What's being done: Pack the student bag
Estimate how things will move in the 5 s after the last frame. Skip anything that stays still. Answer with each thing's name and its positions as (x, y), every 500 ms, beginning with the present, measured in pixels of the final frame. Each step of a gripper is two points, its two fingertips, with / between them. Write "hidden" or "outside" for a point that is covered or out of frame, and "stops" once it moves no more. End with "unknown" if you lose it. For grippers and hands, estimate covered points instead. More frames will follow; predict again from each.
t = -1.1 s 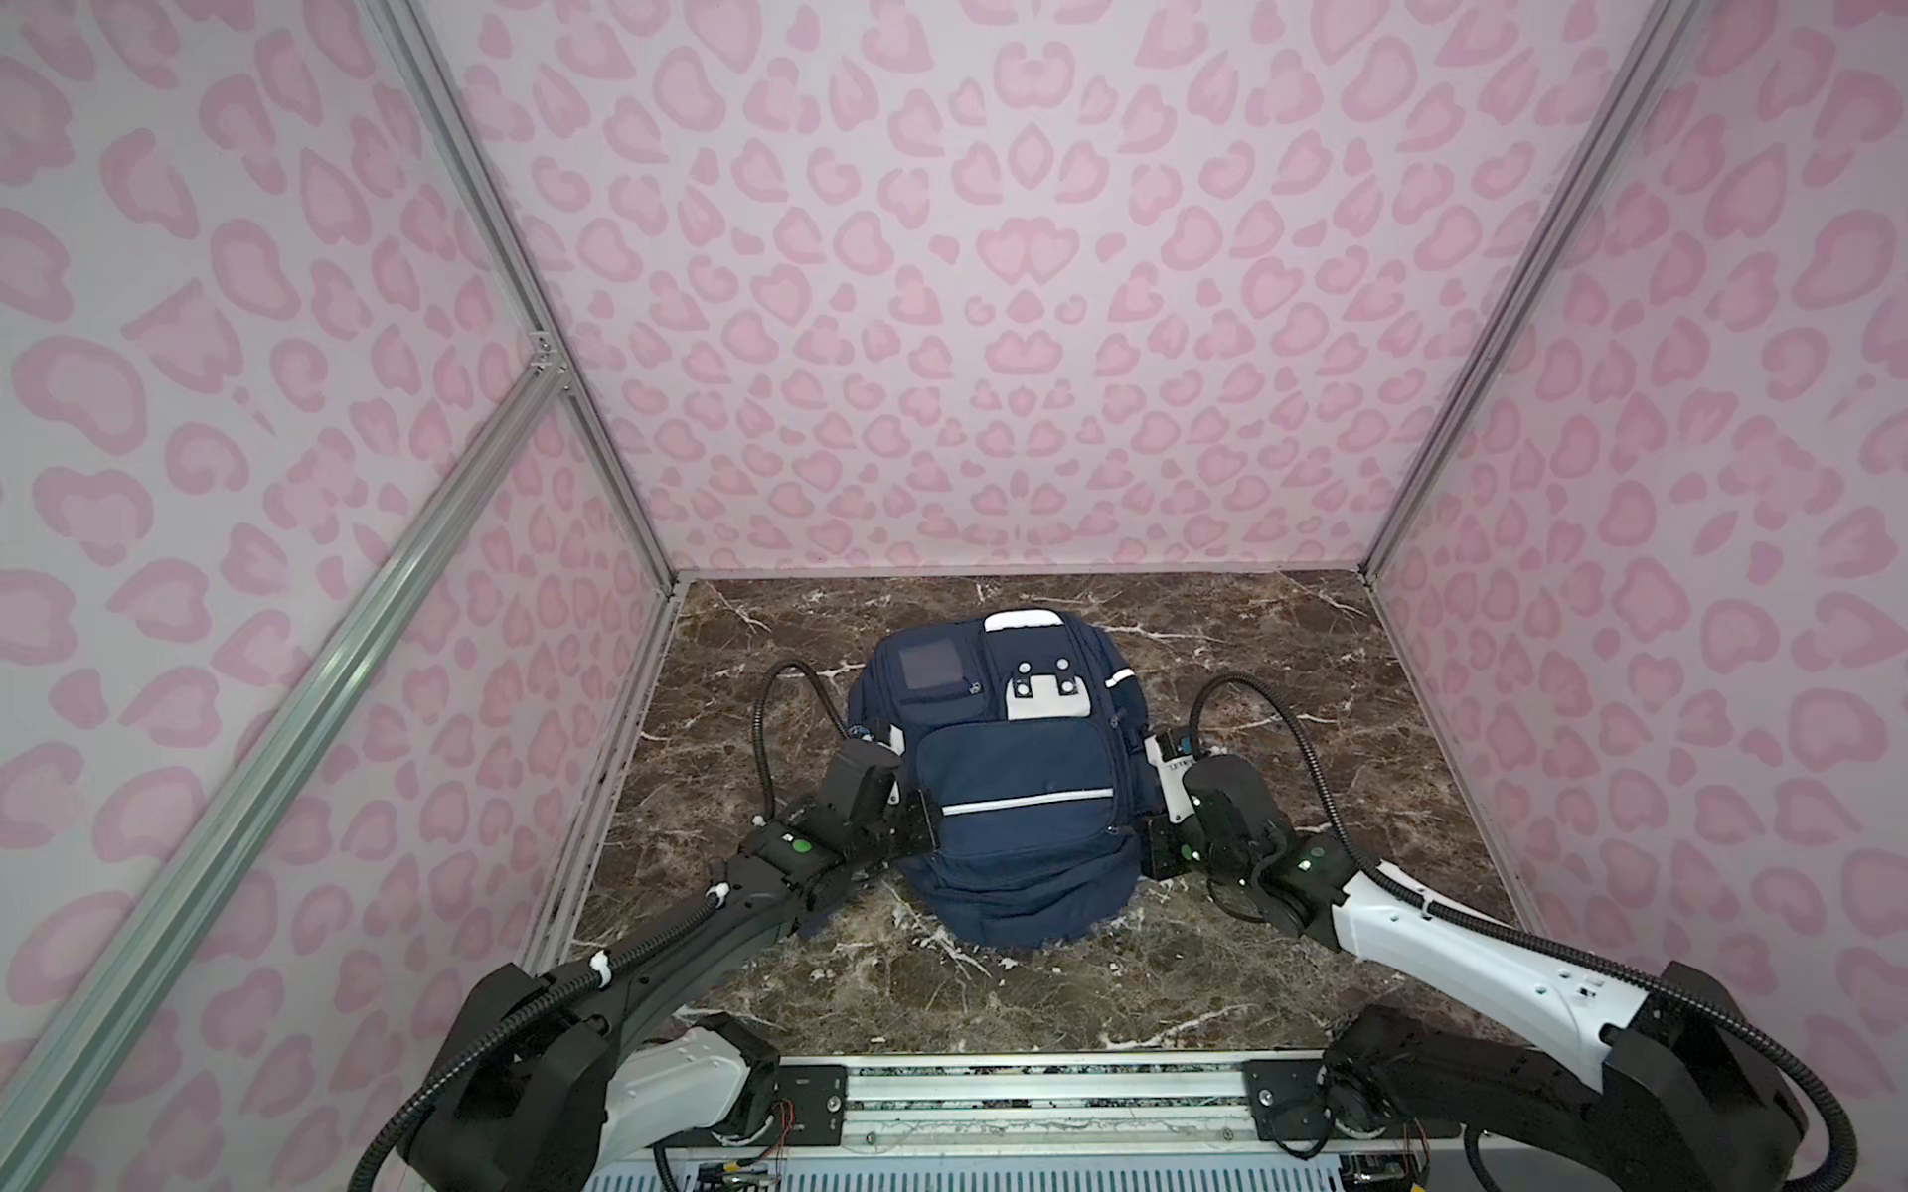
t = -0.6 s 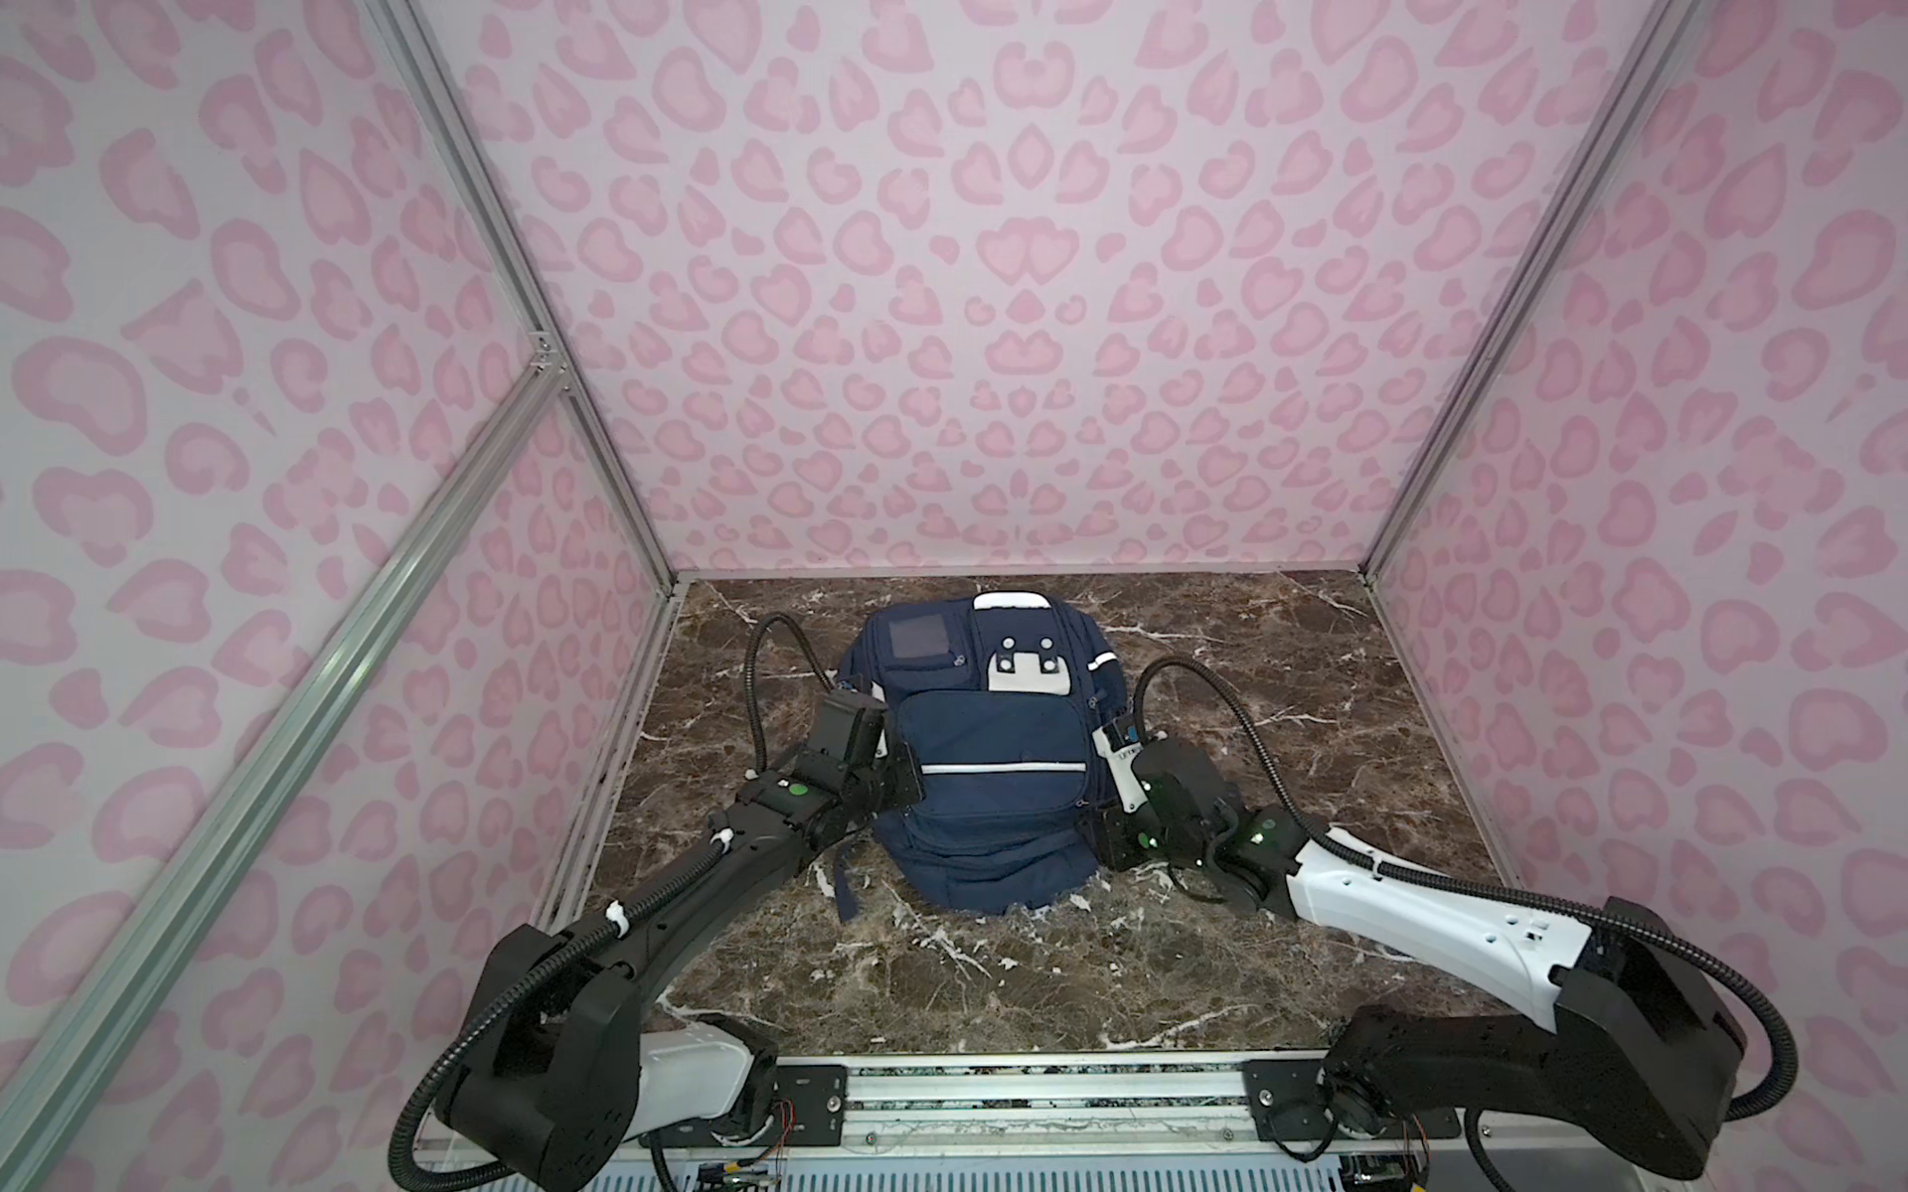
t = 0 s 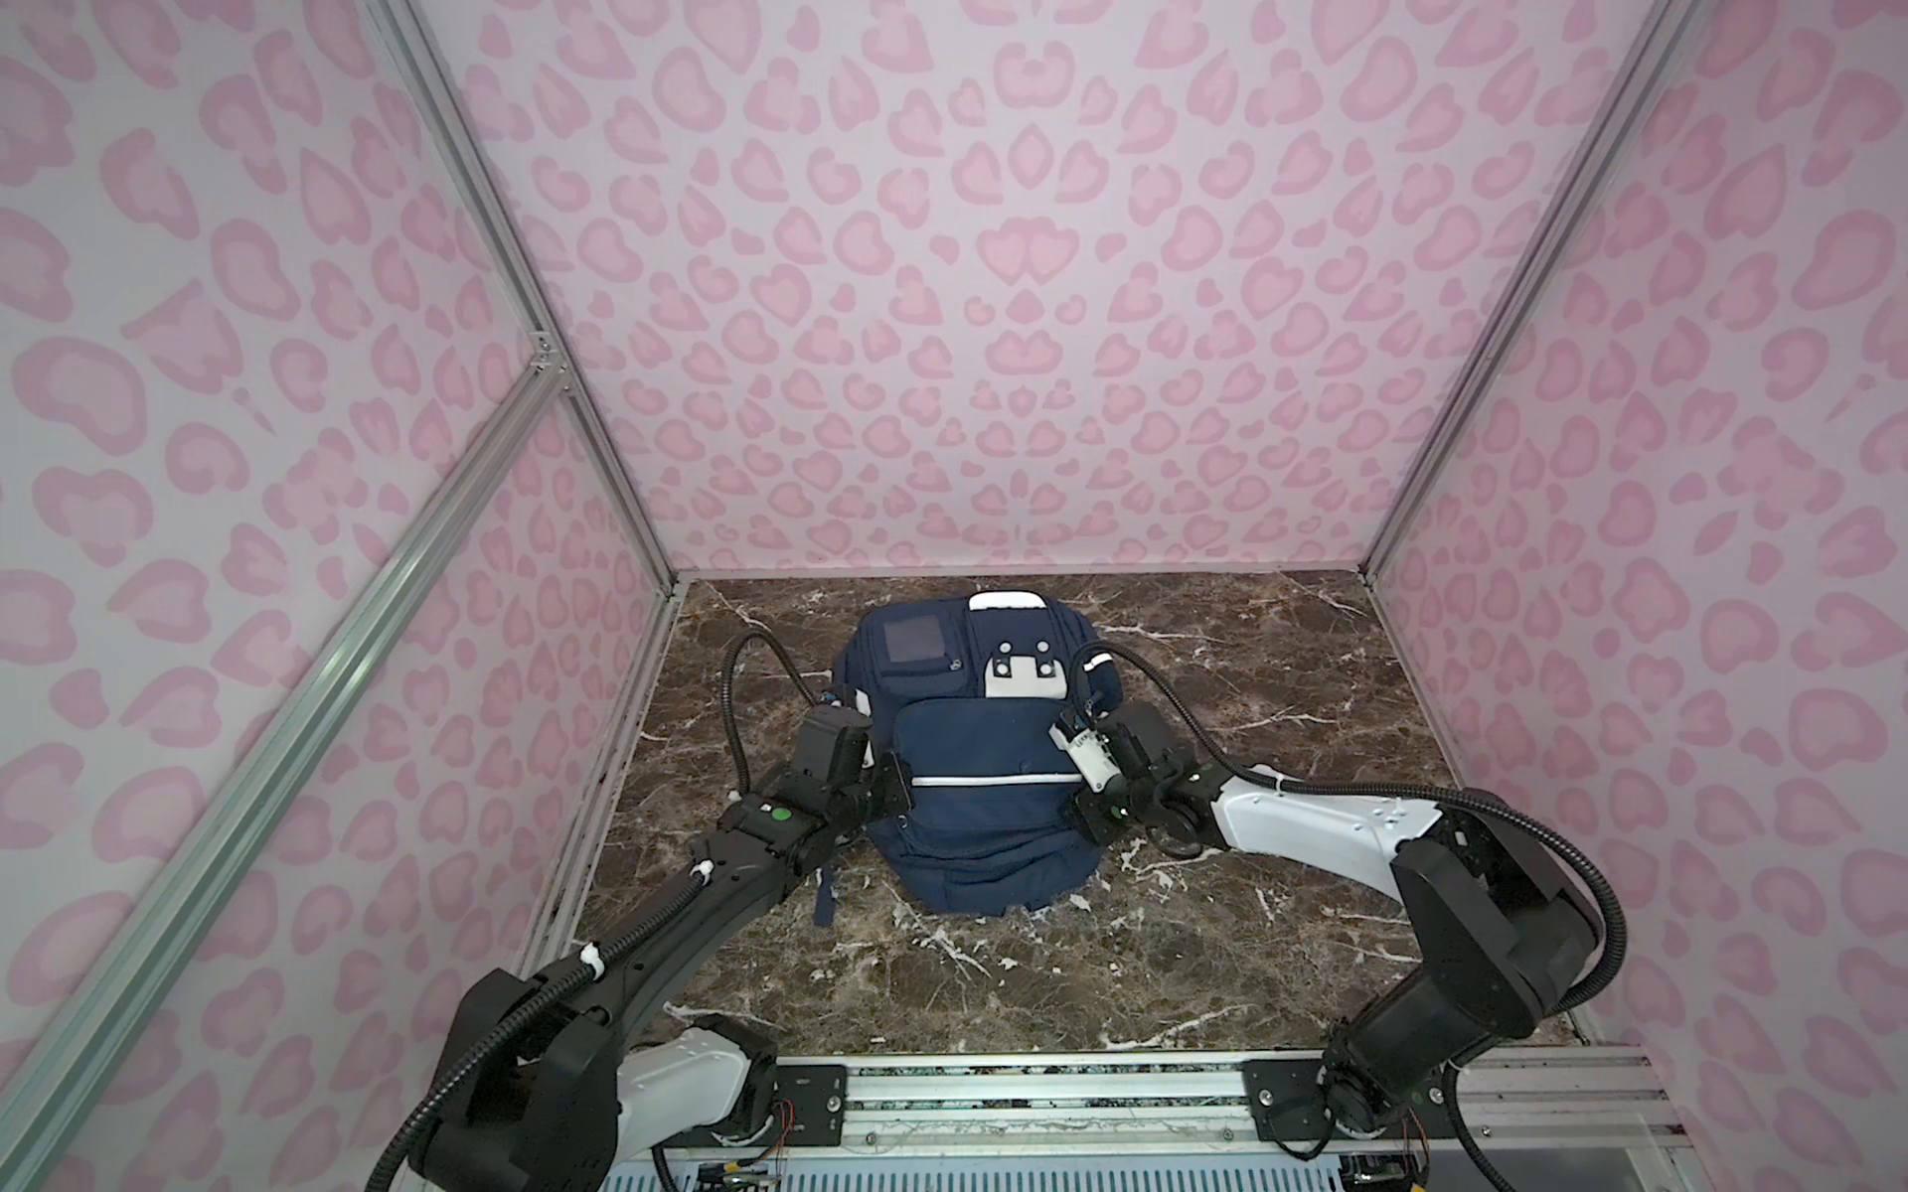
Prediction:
navy blue backpack: (981, 751) (976, 753) (971, 755) (966, 757) (964, 761) (963, 763) (963, 768) (970, 784) (984, 802) stops
robot's left gripper: (894, 778)/(909, 772) (890, 802)/(917, 790) (884, 815)/(913, 802) (898, 839)/(940, 814) (935, 836)/(936, 835) (933, 835)/(935, 834) (919, 844)/(921, 843) (959, 850)/(961, 849) (1020, 868)/(1072, 858) (869, 749)/(948, 749) (715, 762)/(790, 740)
robot's right gripper: (1058, 812)/(1081, 795) (1053, 823)/(1081, 800) (1042, 816)/(1043, 816) (1001, 859)/(1001, 858) (972, 879)/(973, 878) (961, 891)/(975, 879) (1008, 872)/(1009, 871) (1050, 826)/(1051, 825) (1112, 785)/(1161, 771) (1259, 721)/(1338, 743) (1269, 733)/(1345, 745)

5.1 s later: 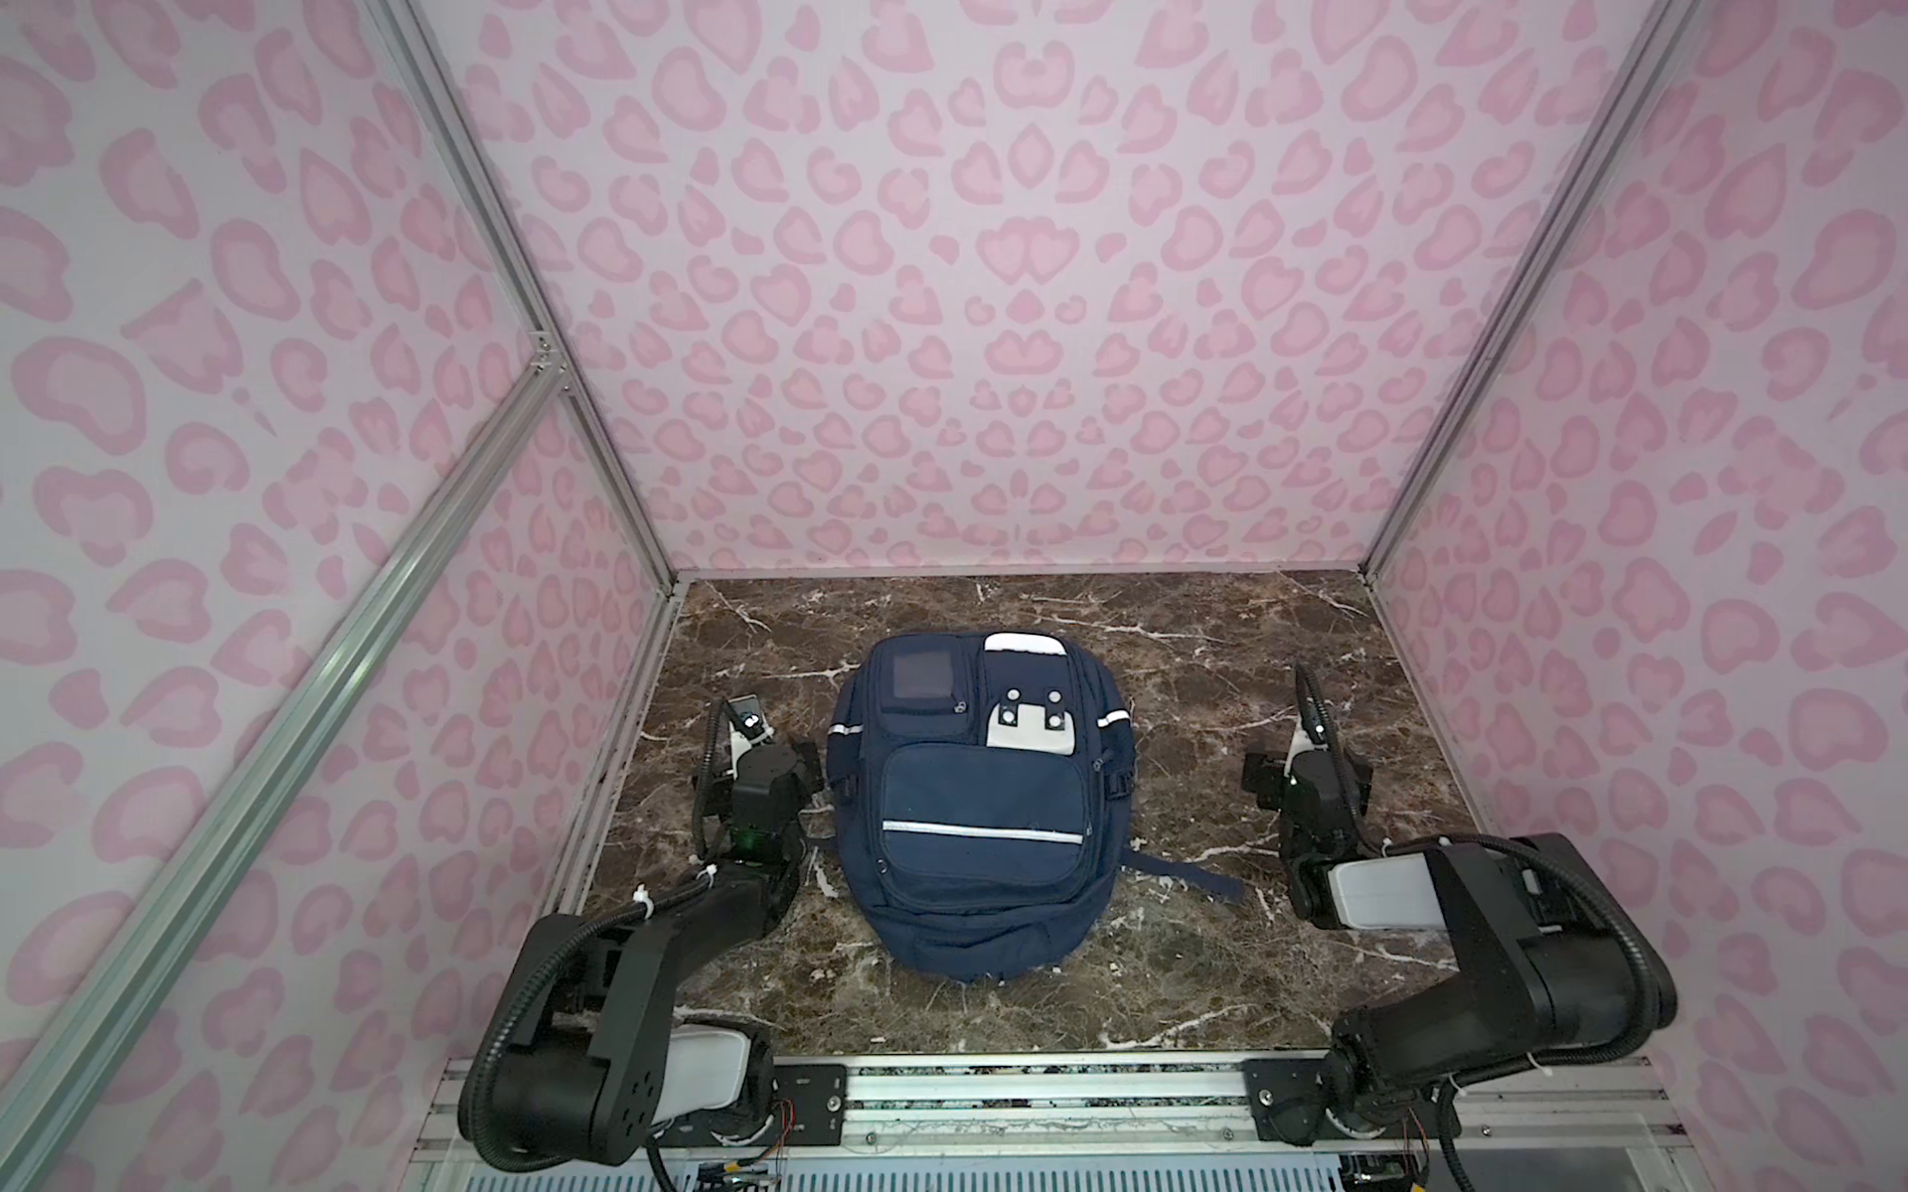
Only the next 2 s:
robot's right gripper: (1265, 738)/(1339, 749) (1264, 720)/(1339, 731) (1263, 717)/(1338, 728) (1270, 701)/(1349, 709) (1254, 723)/(1328, 729)

